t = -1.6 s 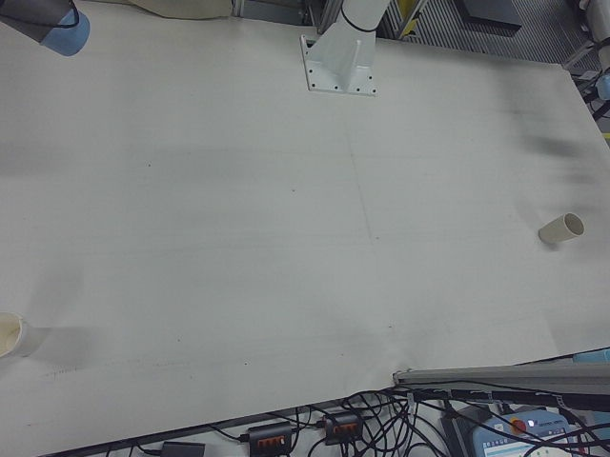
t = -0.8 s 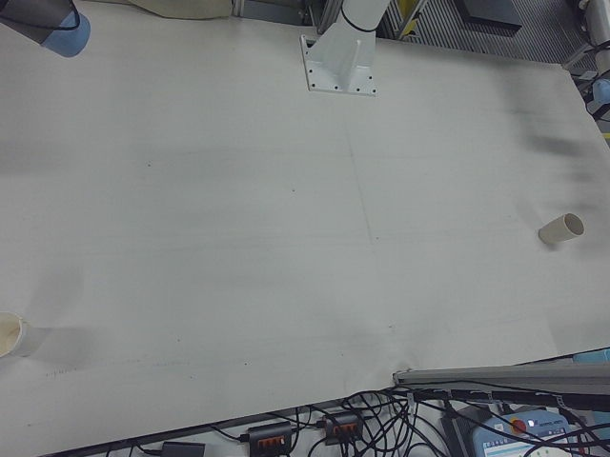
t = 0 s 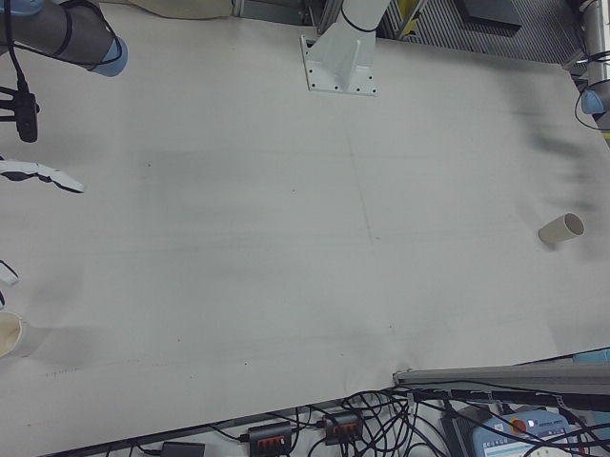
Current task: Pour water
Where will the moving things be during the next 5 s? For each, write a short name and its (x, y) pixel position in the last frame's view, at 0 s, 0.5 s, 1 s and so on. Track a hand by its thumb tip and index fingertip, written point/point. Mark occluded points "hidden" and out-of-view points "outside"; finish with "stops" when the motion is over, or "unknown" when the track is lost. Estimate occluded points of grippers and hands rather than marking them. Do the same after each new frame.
beige cup: (561, 228) (561, 228) (561, 228) (561, 228) (561, 228) (561, 228) (562, 229) (562, 231) (566, 228) (570, 225) (574, 222)
left robot hand: (85, 189)/(17, 281) (95, 198)/(33, 284) (103, 204)/(46, 287) (107, 205)/(52, 287) (111, 206)/(54, 287) (115, 206)/(61, 287) (112, 208)/(59, 287) (108, 210)/(57, 288) outside outside outside
right robot hand: outside outside (573, 190)/(608, 252) (564, 195)/(608, 257) (558, 199)/(606, 260) (553, 201)/(601, 259) (549, 210)/(583, 249) (546, 221)/(564, 239) (549, 219)/(564, 234) (552, 215)/(568, 230) (555, 212)/(571, 226)

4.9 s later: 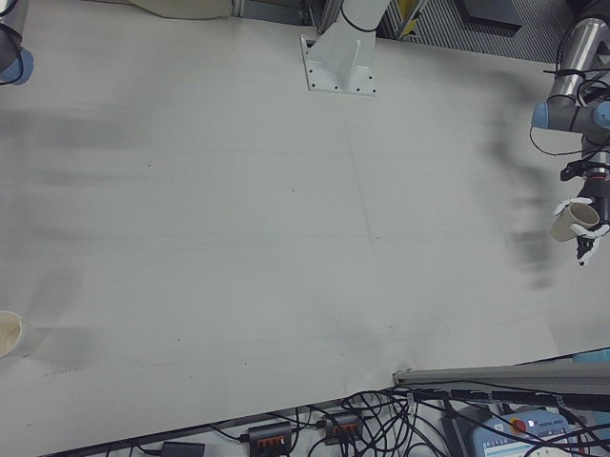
white paper cup stack: (9, 335) (9, 335) (9, 335) (9, 335) (9, 335) (9, 335) (10, 335) (12, 336) (18, 335) (44, 327) (71, 319)
left robot hand: outside outside outside outside (7, 282)/(0, 333) (9, 291)/(0, 343) (16, 302)/(0, 354) (27, 311)/(0, 361) (42, 316)/(6, 365) (79, 306)/(36, 356) (116, 295)/(66, 347)
right robot hand: (556, 212)/(571, 227) (554, 210)/(572, 226) (552, 209)/(573, 225) (551, 208)/(572, 225) (551, 208)/(572, 226) (550, 207)/(572, 226) (549, 205)/(573, 225) stops

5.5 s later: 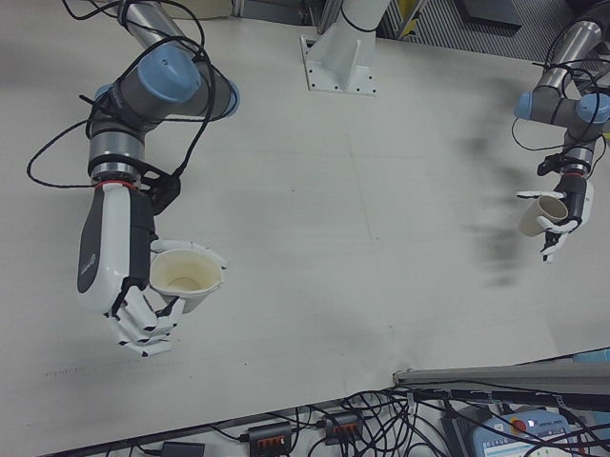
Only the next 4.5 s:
beige cup: (542, 216) hidden hidden hidden hidden (501, 233) (544, 222) (573, 215) stops
white paper cup stack: (187, 279) hidden hidden hidden hidden (322, 189) (139, 212) (16, 231) (29, 239) (41, 247)
left robot hand: (227, 266)/(182, 301) (334, 229)/(322, 266) (441, 193)/(462, 231) (410, 183)/(430, 224) (369, 174)/(384, 219) (328, 166)/(339, 214) outside outside outside outside
right robot hand: (517, 194)/(538, 219) (475, 192)/(491, 222) (434, 191)/(444, 225) (446, 195)/(457, 230) (463, 199)/(474, 234) (479, 203)/(492, 239) (523, 194)/(539, 227) (553, 187)/(571, 220) (555, 187)/(570, 222) (557, 188)/(569, 225)

